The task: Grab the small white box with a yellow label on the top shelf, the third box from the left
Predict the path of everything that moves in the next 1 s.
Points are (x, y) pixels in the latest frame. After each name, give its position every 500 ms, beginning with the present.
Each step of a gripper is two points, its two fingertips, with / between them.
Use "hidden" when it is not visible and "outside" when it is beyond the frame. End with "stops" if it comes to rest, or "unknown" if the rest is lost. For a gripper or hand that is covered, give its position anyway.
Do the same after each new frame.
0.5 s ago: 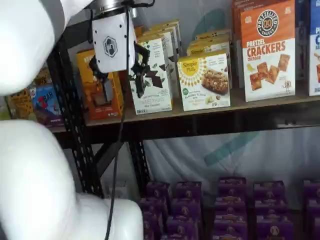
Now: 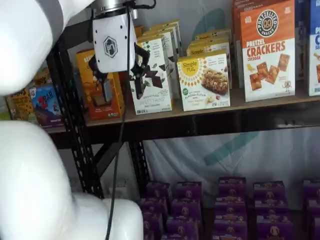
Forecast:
gripper: (109, 99)/(138, 97) (119, 96)/(148, 93) (141, 86)/(169, 80)

